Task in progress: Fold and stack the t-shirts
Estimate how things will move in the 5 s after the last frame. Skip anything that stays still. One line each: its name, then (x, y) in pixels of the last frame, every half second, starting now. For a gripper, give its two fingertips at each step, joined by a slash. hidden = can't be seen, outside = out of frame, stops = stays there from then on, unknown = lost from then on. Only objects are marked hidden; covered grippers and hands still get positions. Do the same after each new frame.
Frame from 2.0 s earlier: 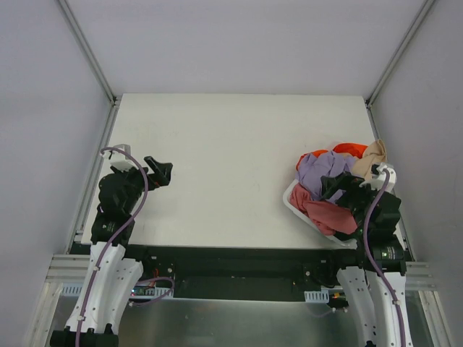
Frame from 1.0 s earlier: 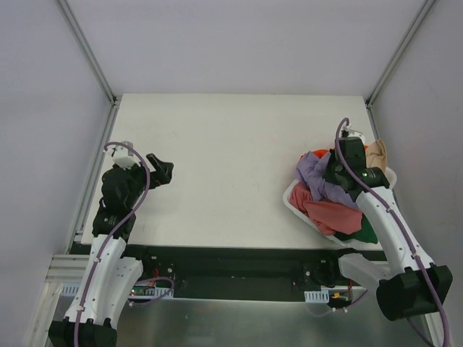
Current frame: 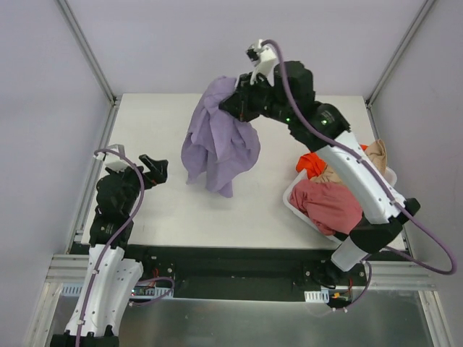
purple t-shirt: (219, 137) (240, 171) (246, 180) (247, 180) (240, 182) (231, 185) (229, 186) (221, 177) (201, 148) (204, 153) (213, 119)
robot's left gripper: (142, 166)/(165, 160) (142, 173)/(163, 161) (175, 155)/(191, 145) (194, 163)/(207, 156) (193, 169)/(194, 168) (171, 184)/(171, 184) (168, 186)/(169, 186) (149, 144)/(150, 144) (72, 88)/(72, 87) (75, 74)/(76, 74) (139, 34)/(140, 33)
robot's right gripper: (223, 104)/(223, 104) (261, 154)/(266, 154) (256, 156)/(278, 147) (262, 181)/(284, 171) (256, 184)/(277, 173) (245, 198)/(262, 186) (261, 187)/(262, 187) (272, 148)/(272, 148) (312, 103)/(312, 103) (333, 73)/(333, 73) (302, 32)/(302, 32)

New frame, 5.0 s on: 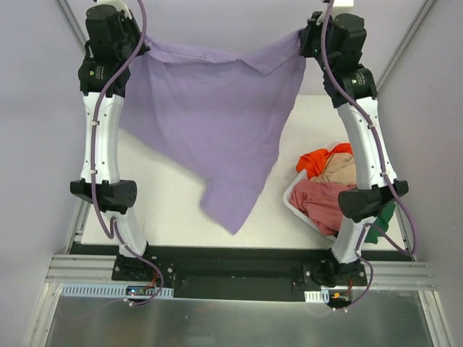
purple t-shirt: (213, 117) (220, 120) (220, 141) (218, 155) (218, 155) (216, 155) (208, 157) stops
robot's left gripper: (140, 33)/(140, 33) (128, 71)/(129, 71) (123, 177)/(147, 165) (147, 158)/(170, 147) (172, 157)/(193, 149) (142, 161)/(162, 150) (106, 165)/(124, 148) (147, 168)/(167, 155) (139, 184)/(159, 170) (127, 189)/(146, 173) (143, 174)/(162, 158)
robot's right gripper: (303, 30)/(303, 30) (310, 72)/(310, 72) (280, 185)/(286, 186) (249, 173)/(270, 170) (242, 188)/(263, 184) (246, 193)/(267, 189) (246, 192)/(267, 189) (246, 190)/(267, 186) (241, 202)/(262, 194) (227, 236)/(245, 224) (239, 164)/(261, 160)

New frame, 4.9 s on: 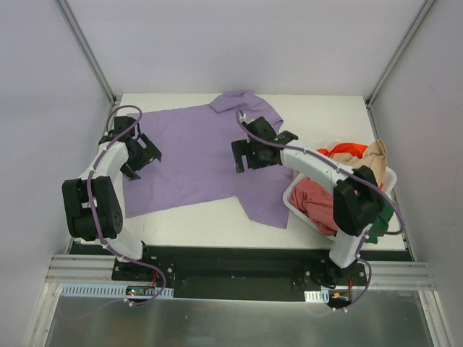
purple t-shirt: (208, 157) (208, 169) (204, 179) (201, 184) (202, 183) (203, 181) (203, 181) (203, 181) (205, 175) (205, 166) (205, 164)
robot's left gripper: (140, 176)/(159, 160) (147, 179)/(165, 165) (129, 192)/(146, 176) (132, 170)/(149, 153) (134, 172)/(151, 156) (135, 172)/(152, 156) (132, 172)/(151, 155) (137, 185)/(155, 169) (139, 179)/(156, 162) (139, 166)/(155, 149) (117, 198)/(132, 177)
robot's right gripper: (237, 171)/(259, 166) (239, 184)/(261, 179) (226, 219)/(247, 211) (233, 125)/(253, 126) (244, 124)/(262, 129) (256, 120)/(274, 126) (253, 133)/(276, 133) (249, 173)/(271, 172) (251, 156)/(272, 158) (253, 139)/(273, 140) (247, 163)/(268, 156)

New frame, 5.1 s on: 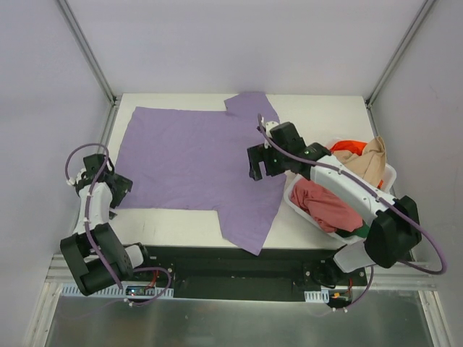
purple t-shirt: (205, 164) (205, 164) (205, 164) (205, 164) (205, 164) (206, 164) (206, 167) (204, 170) (203, 160) (203, 153) (203, 152)
robot's left gripper: (114, 213)/(127, 191) (111, 216)/(116, 202) (111, 207)/(113, 201) (112, 202)/(112, 202) (113, 201)/(114, 201) (114, 200)/(114, 200) (111, 211)/(111, 211) (108, 211)/(108, 210) (113, 181)/(113, 181) (119, 165)/(119, 164) (114, 164)/(121, 150)
robot's right gripper: (251, 175)/(272, 167) (254, 188)/(275, 182) (253, 189)/(275, 183) (250, 196)/(271, 187) (238, 243)/(250, 227) (244, 244)/(250, 236) (250, 244)/(250, 244) (252, 233)/(252, 233) (257, 181)/(257, 181) (261, 159)/(261, 159) (261, 147)/(264, 145)

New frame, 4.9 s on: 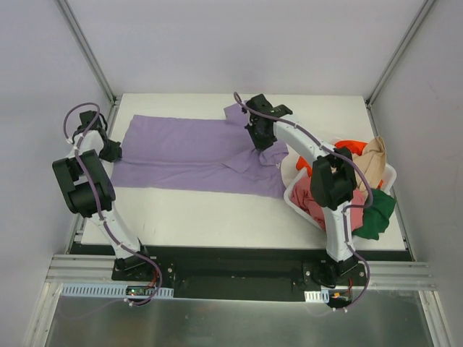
purple t-shirt: (203, 152) (203, 152) (203, 152) (203, 151) (203, 150) (203, 150) (202, 154) (199, 176) (198, 189) stops
robot's left gripper: (118, 160)/(119, 157) (110, 154)/(122, 133) (137, 179)/(153, 161) (134, 181)/(149, 163) (131, 182)/(147, 165) (134, 172)/(150, 155) (138, 175)/(153, 158) (130, 204)/(148, 187) (126, 215)/(144, 197) (123, 218)/(141, 200) (121, 205)/(138, 185)
robot's right gripper: (261, 150)/(262, 150) (257, 155)/(278, 150) (227, 174)/(246, 173) (223, 168)/(242, 168) (210, 120)/(229, 121) (231, 158)/(252, 157) (239, 178)/(260, 174) (242, 205)/(264, 199) (239, 221)/(262, 214) (240, 226)/(263, 220) (236, 203)/(260, 196)

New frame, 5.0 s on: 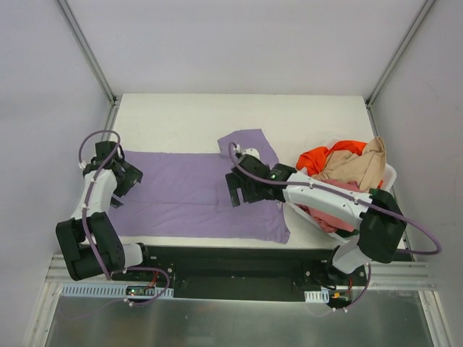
purple t-shirt: (198, 192) (198, 192) (198, 192) (198, 192) (198, 192) (198, 192) (198, 193) (198, 194) (197, 200) (196, 205) (195, 209)
robot's left gripper: (121, 202)/(137, 182) (107, 162)/(123, 144) (107, 159)/(124, 145) (111, 159)/(121, 151) (118, 155)/(119, 155) (119, 155)/(119, 155) (120, 156)/(120, 156) (120, 160)/(120, 160) (116, 174)/(116, 174) (111, 184)/(112, 184) (103, 184)/(103, 184)
robot's right gripper: (236, 200)/(260, 193) (239, 138)/(263, 135) (242, 125)/(262, 126) (242, 122)/(260, 125) (244, 128)/(249, 129) (242, 136)/(251, 135) (246, 138)/(246, 138) (248, 141)/(248, 141) (254, 167)/(254, 167) (258, 189)/(258, 189) (258, 199)/(258, 199)

